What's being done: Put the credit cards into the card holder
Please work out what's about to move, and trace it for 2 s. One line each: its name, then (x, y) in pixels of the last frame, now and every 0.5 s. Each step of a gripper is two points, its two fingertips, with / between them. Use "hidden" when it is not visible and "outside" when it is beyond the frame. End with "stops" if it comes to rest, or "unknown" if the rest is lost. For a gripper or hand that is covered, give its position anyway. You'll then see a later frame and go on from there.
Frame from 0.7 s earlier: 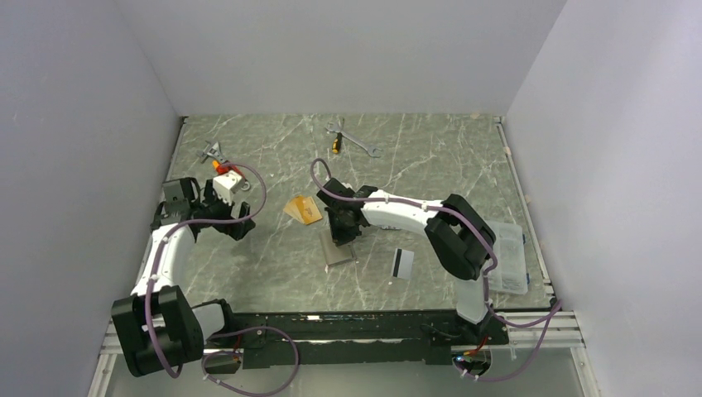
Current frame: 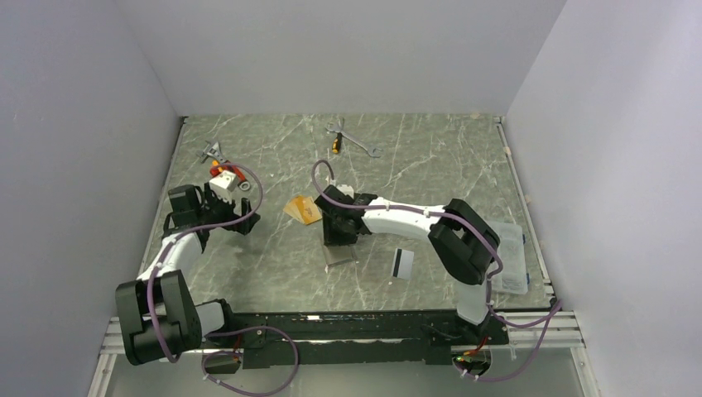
robot's left gripper: (235, 204)/(259, 216) (235, 194)/(260, 206) (232, 186)/(258, 198) (229, 197)/(258, 203) (218, 189)/(249, 191)
robot's right gripper: (332, 250)/(344, 249) (327, 235)/(358, 231) (405, 159)/(437, 165) (459, 189)/(488, 200) (457, 195)/(486, 204)

